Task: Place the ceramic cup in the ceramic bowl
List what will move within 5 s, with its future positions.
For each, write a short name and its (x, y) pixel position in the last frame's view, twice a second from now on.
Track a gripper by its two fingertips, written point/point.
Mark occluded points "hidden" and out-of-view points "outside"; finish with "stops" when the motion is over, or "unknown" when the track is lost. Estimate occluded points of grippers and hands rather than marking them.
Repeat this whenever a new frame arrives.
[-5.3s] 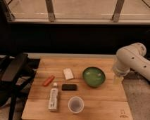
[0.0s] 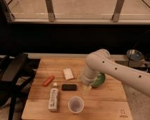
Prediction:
white ceramic cup: (76, 105) (76, 104) (76, 103) (76, 102) (77, 101) (77, 101) (77, 100) (77, 99) (77, 98) (78, 97) (78, 96)
robot's right gripper: (84, 96)/(78, 82) (83, 99)/(76, 85) (79, 102)/(74, 88) (78, 104)/(72, 90) (77, 105)/(72, 91) (77, 105)/(71, 92) (77, 104)/(71, 91) (76, 103)/(71, 91) (75, 102)/(70, 91) (73, 98)/(72, 96) (74, 92)/(74, 91)

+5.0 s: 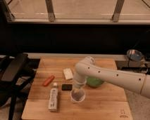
white ceramic cup: (78, 96) (79, 94) (81, 92) (82, 89) (84, 87) (85, 85) (87, 83) (89, 81) (90, 79) (92, 76) (93, 75)
robot's right gripper: (74, 92)/(74, 91) (78, 87)/(77, 86) (80, 83)/(80, 82) (83, 78)/(83, 77) (87, 74)/(87, 73) (89, 74)/(88, 73) (89, 73)/(89, 72) (90, 72)/(90, 71) (90, 72)/(90, 71) stops

